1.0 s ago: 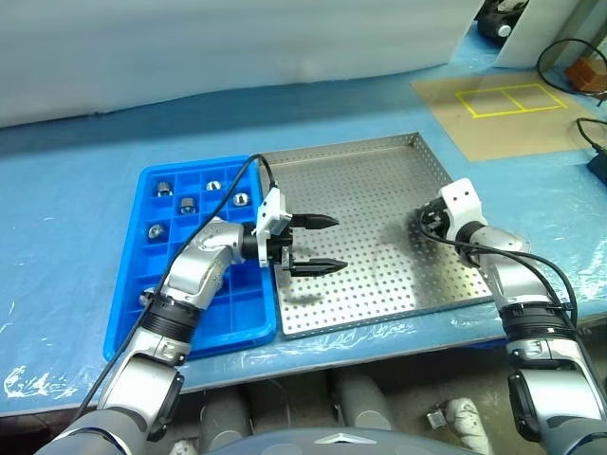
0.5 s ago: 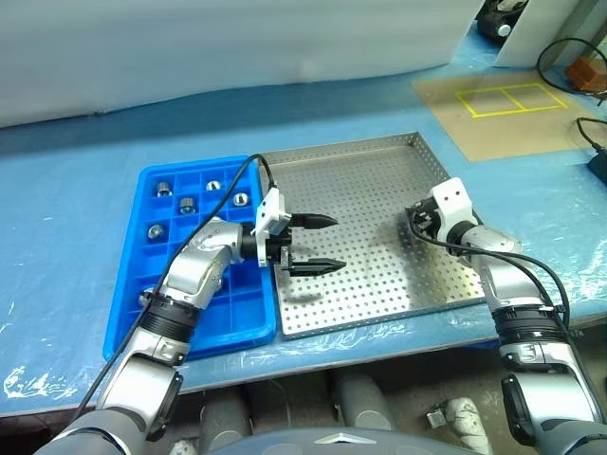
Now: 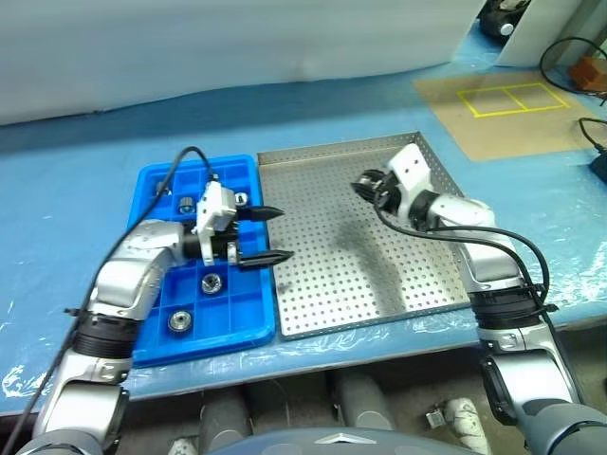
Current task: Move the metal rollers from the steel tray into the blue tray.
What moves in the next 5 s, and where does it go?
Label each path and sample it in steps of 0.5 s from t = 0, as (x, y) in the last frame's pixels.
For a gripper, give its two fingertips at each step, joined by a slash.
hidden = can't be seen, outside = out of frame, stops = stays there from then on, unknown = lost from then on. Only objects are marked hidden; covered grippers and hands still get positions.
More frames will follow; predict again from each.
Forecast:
metal roller: (362, 186) (284, 202) (285, 214) (286, 226) (283, 235) hidden hidden hidden hidden hidden hidden
metal roller: hidden (523, 284) (528, 287) (534, 290) hidden hidden hidden (442, 232) (445, 231) (441, 230) (434, 229)
left gripper: (285, 212)/(294, 253) (217, 212)/(241, 253) (233, 210)/(252, 252) (248, 208)/(264, 250) (280, 204)/(292, 246) (315, 215)/(321, 259) (350, 226)/(350, 272) (377, 236)/(373, 282) (373, 238)/(371, 285) (370, 236)/(370, 282) (368, 234)/(370, 279)
right gripper: (361, 177)/(351, 186) (276, 192)/(274, 209) (294, 188)/(288, 208) (311, 183)/(303, 207) (345, 179)/(332, 205) (395, 196)/(375, 217) (445, 214)/(419, 230) (478, 225)/(448, 238) (452, 219)/(430, 235) (442, 223)/(425, 239) (437, 222)/(425, 235)

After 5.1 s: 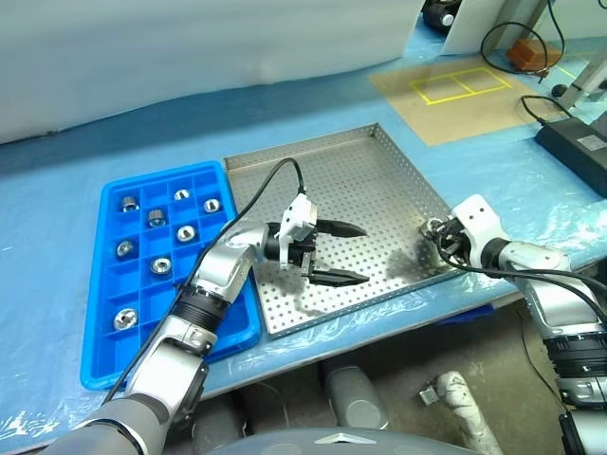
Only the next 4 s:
metal roller: (432, 228) (432, 225) (384, 223) (337, 221) (289, 227) (286, 264) (285, 279) (284, 289) (279, 298)
left gripper: (367, 233)/(370, 279) (366, 231)/(369, 277) (324, 228)/(331, 272) (283, 224)/(294, 268) (243, 227)/(259, 271) (235, 258)/(255, 307) (239, 254)/(257, 303) (246, 240)/(261, 288) (263, 225)/(271, 270)
right gripper: (436, 222)/(426, 234) (435, 218)/(425, 230) (386, 216)/(380, 229) (337, 214)/(334, 227) (289, 220)/(290, 234) (285, 255)/(288, 271) (299, 248)/(302, 270) (318, 230)/(320, 260) (345, 212)/(343, 246)

